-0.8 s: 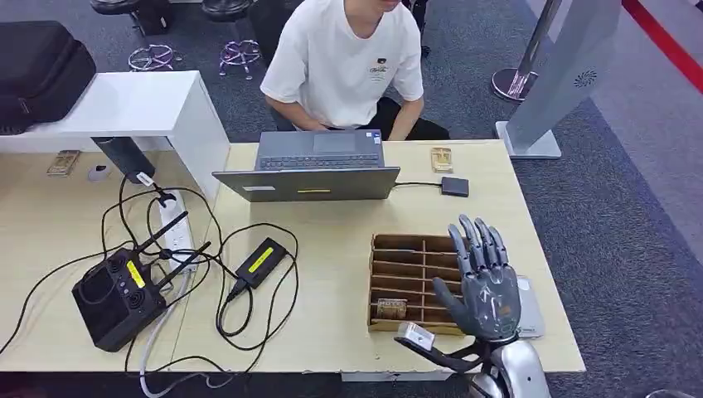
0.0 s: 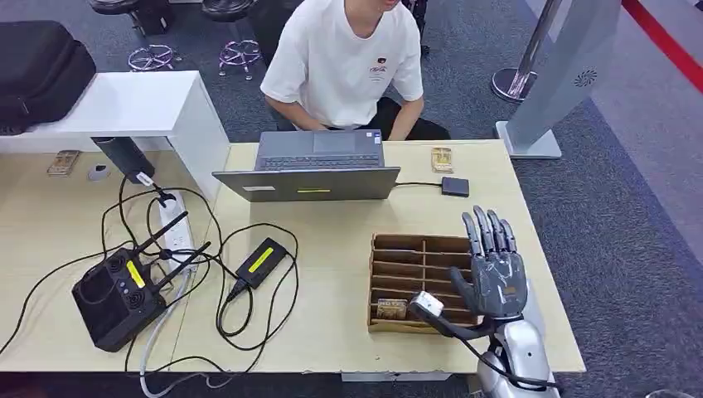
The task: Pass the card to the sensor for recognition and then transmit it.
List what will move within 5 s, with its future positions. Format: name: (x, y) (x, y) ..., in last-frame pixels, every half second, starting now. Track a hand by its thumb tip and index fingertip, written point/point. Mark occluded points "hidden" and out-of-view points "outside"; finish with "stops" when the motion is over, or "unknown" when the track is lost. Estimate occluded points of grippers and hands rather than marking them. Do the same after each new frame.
robot hand: (453, 269)/(465, 213) (457, 264)/(470, 209) (461, 262)/(475, 207) (461, 262)/(475, 207) (461, 260)/(476, 204) (461, 257)/(476, 201) (459, 256)/(475, 199) (458, 256)/(470, 206) (458, 254)/(460, 220) (464, 248)/(463, 237) (467, 248)/(466, 238)

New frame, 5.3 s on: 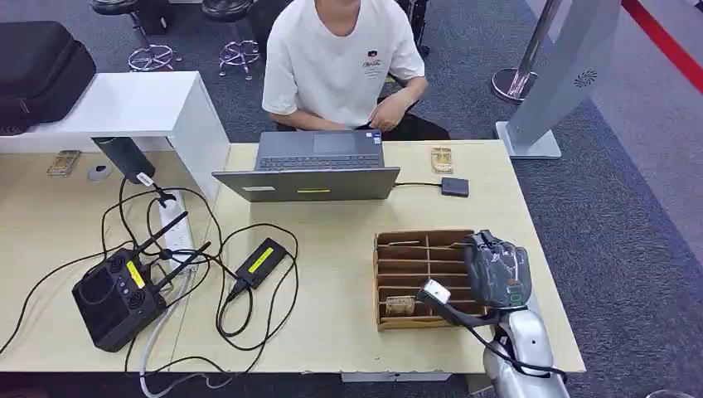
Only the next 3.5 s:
thin tan card: (462, 245) (464, 234) (471, 210) (435, 166) (406, 136) (387, 130) hidden hidden
robot hand: (468, 248)/(467, 239) (471, 236)/(469, 227) (474, 213)/(470, 204) (442, 171)/(440, 160) (409, 152)/(411, 130) (407, 167)/(414, 114) (469, 153)/(478, 89) (551, 124)/(561, 64)
human hand on the right: (371, 119)/(372, 128) (420, 125)/(417, 139) (459, 163)/(453, 182) (445, 159)/(432, 179) (428, 134)/(417, 143) (402, 127)/(401, 133) (389, 130)/(394, 134) (386, 137)/(391, 141)

